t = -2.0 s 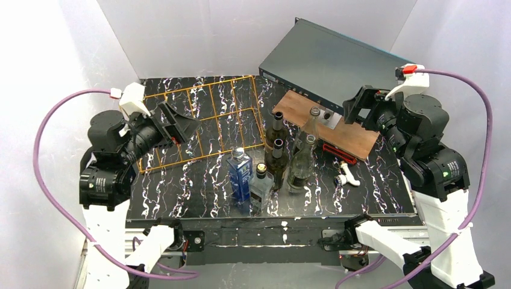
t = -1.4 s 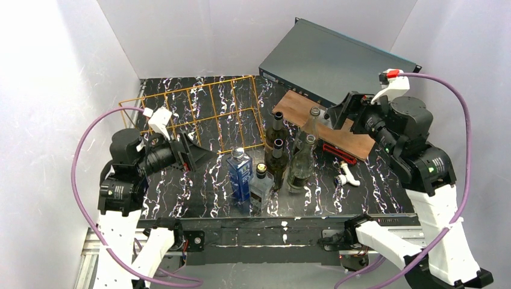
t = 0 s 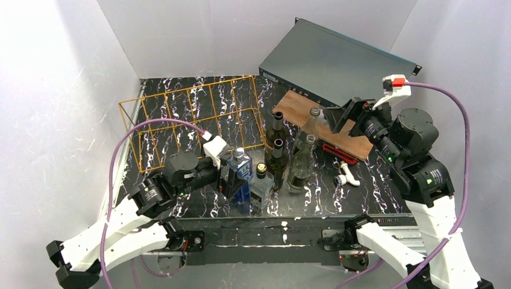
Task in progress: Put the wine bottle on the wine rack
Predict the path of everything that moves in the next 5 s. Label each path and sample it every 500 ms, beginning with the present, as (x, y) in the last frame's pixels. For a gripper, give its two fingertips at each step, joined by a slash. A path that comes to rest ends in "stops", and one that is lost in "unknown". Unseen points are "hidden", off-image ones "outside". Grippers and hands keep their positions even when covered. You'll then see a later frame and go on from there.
blue square glass bottle: (240, 179) (240, 179) (240, 178) (239, 178) (223, 176) (200, 153) (185, 134) (183, 127) stops
robot's left gripper: (231, 161)/(248, 180) (231, 161)/(247, 176) (233, 162)/(250, 176) (233, 164)/(246, 174) (220, 161)/(234, 170) (195, 136)/(213, 140) (175, 122)/(191, 121) (175, 116)/(190, 114) (174, 119)/(189, 117) (173, 113)/(187, 111) (173, 110)/(187, 108)

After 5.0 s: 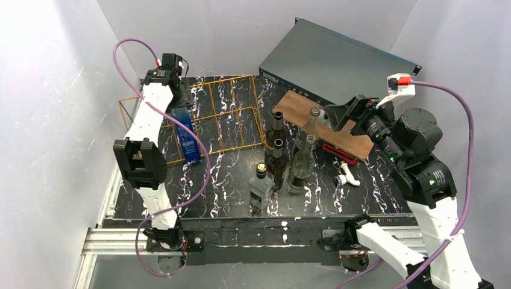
robot's left gripper: (173, 110)/(187, 108) (173, 110)/(187, 108) (171, 119)/(193, 116) (170, 124)/(194, 120) (216, 155)/(232, 162) (233, 173)/(247, 187) (253, 185)/(269, 206) (249, 179)/(270, 195) (251, 178)/(269, 196) (258, 180)/(272, 196) (255, 182)/(266, 195)

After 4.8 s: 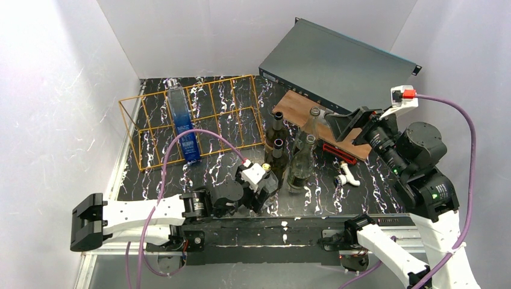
clear square bottle with gold cap: (263, 189) (251, 185) (236, 179) (223, 168) (215, 145) (212, 128) (209, 124) stops
robot's left gripper: (259, 181)/(270, 194) (244, 180)/(257, 192) (231, 168)/(246, 177) (215, 159)/(232, 163) (204, 140)/(221, 141) (206, 121)/(222, 120) (199, 120)/(215, 119) stops

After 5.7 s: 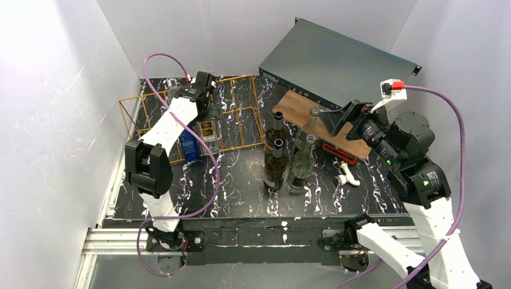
dark wine bottle with white label: (275, 168) (275, 168) (275, 168) (275, 168) (275, 168) (275, 168) (275, 167) (275, 169) (262, 164) (240, 148) (232, 132)
robot's left gripper: (199, 123)/(217, 120) (194, 116)/(216, 112) (237, 118)/(255, 129) (264, 136)/(272, 159) (273, 144)/(281, 163) (274, 143)/(282, 159) (278, 145)/(285, 157) (281, 146)/(284, 150) (264, 142)/(268, 146) (234, 117)/(239, 119) (231, 106)/(236, 108)

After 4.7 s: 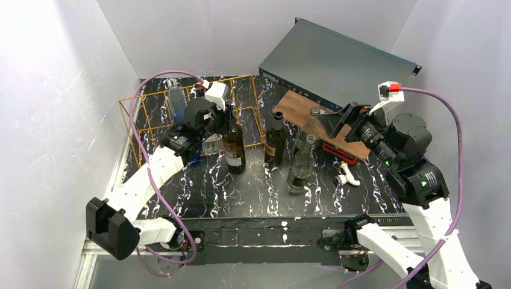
dark wine bottle with white label: (233, 142) (231, 129) (227, 125) stops
robot's left gripper: (232, 116)/(236, 118) (229, 100)/(234, 102) (223, 98)/(228, 99) (222, 94)/(227, 95) (222, 94)/(228, 94) (221, 93)/(226, 94) (222, 91)/(227, 91) (220, 91)/(225, 90) (217, 96)/(226, 96) (214, 95)/(226, 95) (244, 99)/(259, 109)

